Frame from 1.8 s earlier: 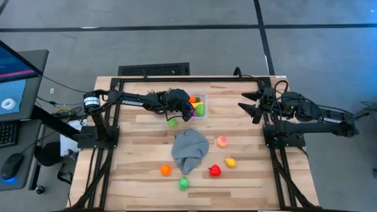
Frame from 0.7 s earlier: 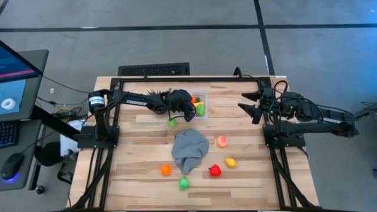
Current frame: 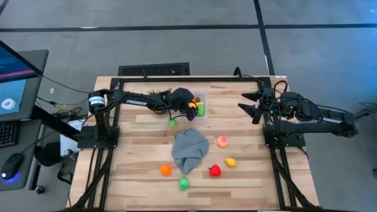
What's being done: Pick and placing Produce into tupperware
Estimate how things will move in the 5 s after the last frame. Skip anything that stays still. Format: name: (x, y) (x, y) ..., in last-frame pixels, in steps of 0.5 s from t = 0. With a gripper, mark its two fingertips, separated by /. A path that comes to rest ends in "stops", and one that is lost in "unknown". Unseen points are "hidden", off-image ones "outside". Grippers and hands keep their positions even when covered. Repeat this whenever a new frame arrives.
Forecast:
robot's left gripper: (193, 101)/(198, 109) (198, 103)/(202, 111) (193, 111)/(196, 119) (183, 120)/(185, 129) (172, 115)/(172, 126) (165, 115)/(167, 126) (170, 118)/(170, 129) (173, 115)/(174, 125) stops

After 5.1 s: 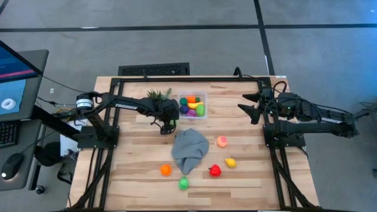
light green round toy produce: (173, 122) (173, 122) (173, 122) (173, 122) (173, 122) (173, 121) (174, 121) (174, 120) (174, 120) hidden (188, 110)
robot's left gripper: (172, 116)/(172, 126) (173, 117)/(173, 127) (173, 117)/(173, 128) (172, 119)/(173, 126) (172, 119)/(173, 126) (171, 119)/(172, 127) (169, 119)/(170, 126) (170, 122)/(172, 129) (174, 129)/(175, 136) (180, 121)/(181, 129) (189, 107)/(191, 115)

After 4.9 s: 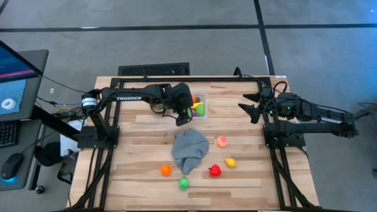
light green round toy produce: (187, 112) (191, 103) (194, 101) (194, 101) (193, 102) (193, 101) (193, 99) (194, 99) (193, 100) stops
robot's left gripper: (189, 110)/(190, 118) (191, 97)/(194, 105) (193, 98)/(196, 106) (192, 96)/(196, 103) (192, 95)/(196, 102) (193, 94)/(197, 102) (194, 92)/(198, 99) (195, 91)/(199, 98) (196, 93)/(200, 100) (193, 93)/(198, 100) (193, 96)/(197, 102)

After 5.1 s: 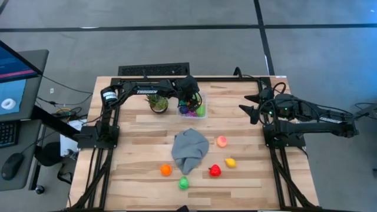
robot's left gripper: (193, 96)/(197, 103) (194, 97)/(198, 105) (192, 95)/(195, 103) (175, 110)/(177, 118) (171, 106)/(173, 116) (161, 104)/(165, 116) (148, 114)/(155, 125) (152, 146)/(157, 156) (155, 157)/(157, 168) (159, 154)/(160, 166) (164, 161)/(163, 172)

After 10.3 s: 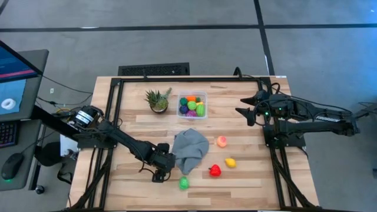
toy orange: hidden hidden hidden (168, 137) (171, 120) (174, 103) (179, 98) (186, 96) (192, 94) stops
robot's left gripper: (168, 162)/(167, 171) (171, 160)/(170, 170) (169, 157)/(169, 167) (169, 132)/(170, 142) (172, 107)/(175, 116) (176, 97)/(180, 106) (183, 95)/(187, 102) (194, 91)/(198, 98) (191, 92)/(195, 98) stops

